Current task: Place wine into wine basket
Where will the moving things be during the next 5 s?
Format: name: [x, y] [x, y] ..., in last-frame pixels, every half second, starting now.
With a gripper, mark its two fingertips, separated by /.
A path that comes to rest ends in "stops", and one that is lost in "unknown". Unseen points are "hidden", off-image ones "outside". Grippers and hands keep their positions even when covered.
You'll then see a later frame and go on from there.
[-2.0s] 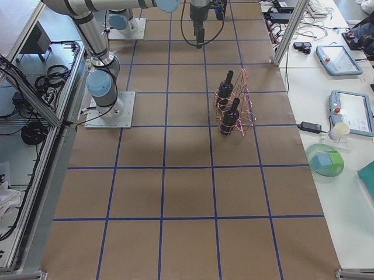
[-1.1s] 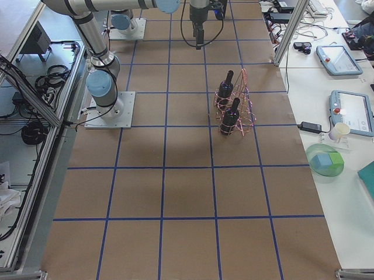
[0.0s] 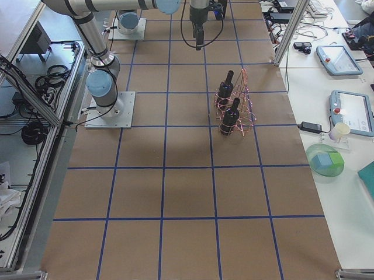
dark wine bottle: [221, 8] [221, 8] [221, 8] [221, 8] [221, 8] [221, 8] [221, 8] [222, 8] [221, 9] [212, 20] [206, 29]
robot's left gripper: outside outside outside outside outside outside outside outside outside outside/[217, 0] [207, 13]/[207, 16]

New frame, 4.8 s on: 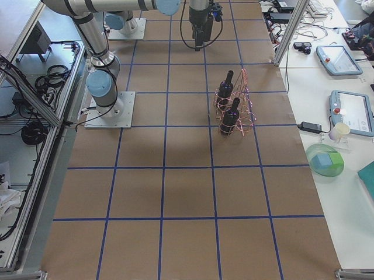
dark wine bottle: [207, 26] [204, 32] [200, 39] [197, 45] [195, 46] [194, 46] stops
robot's left gripper: [211, 7]/[211, 10] [203, 20]/[204, 23] [202, 24]/[203, 26] [200, 26]/[201, 29] [198, 28]/[199, 31] [197, 28]/[197, 31] [196, 29]/[197, 32] [196, 24]/[198, 31] [205, 5]/[208, 13] outside outside
robot's right gripper: [195, 39]/[197, 51] [195, 39]/[197, 51] [195, 40]/[197, 52] [195, 40]/[197, 52] [195, 40]/[197, 52] [196, 40]/[198, 52] [197, 42]/[200, 53] [198, 41]/[201, 52] [198, 44]/[202, 54] [200, 41]/[203, 51] [200, 32]/[201, 41]

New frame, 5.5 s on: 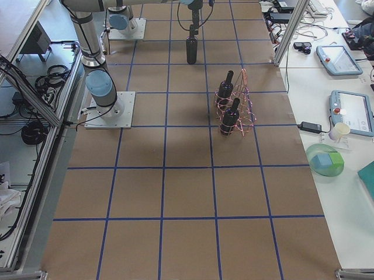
dark wine bottle: [192, 47] [192, 47] [192, 47] [192, 47] [192, 47] [191, 47] [191, 47] [194, 46] [199, 47] [202, 53] [198, 64]
robot's right gripper: [196, 26]/[196, 35] [193, 22]/[193, 32] [193, 25]/[193, 34] [194, 29]/[194, 37] [194, 30]/[194, 38] [193, 31]/[193, 37] [193, 33]/[193, 36] [193, 33]/[193, 36] [202, 30]/[203, 34] [204, 36]/[205, 40] [198, 46]/[200, 50]

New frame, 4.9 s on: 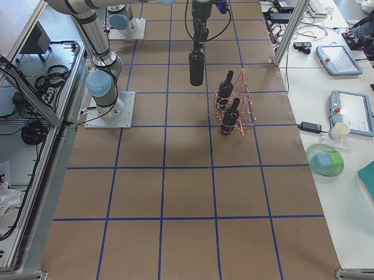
dark wine bottle: [197, 62] [206, 70] [215, 78] [222, 84] [225, 87] [228, 90] [229, 92] [229, 94] [228, 95] stops
robot's right gripper: [198, 44]/[200, 48] [203, 54]/[206, 58] [215, 60]/[219, 64] [224, 67]/[228, 71] [228, 71]/[231, 75] [230, 73]/[234, 78] [231, 75]/[235, 80] [231, 78]/[235, 82] [230, 80]/[234, 85] [230, 83]/[234, 88] [230, 85]/[234, 89]

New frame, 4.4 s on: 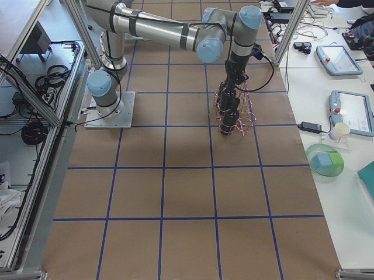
robot's right gripper: [230, 83]/[234, 87] [230, 85]/[234, 89] [229, 86]/[233, 90] [229, 88]/[233, 92] [229, 89]/[232, 93] [228, 90]/[232, 95] [228, 92]/[232, 96] [226, 82]/[237, 93] [222, 63]/[230, 75] [217, 46]/[218, 59] [211, 31]/[210, 43]

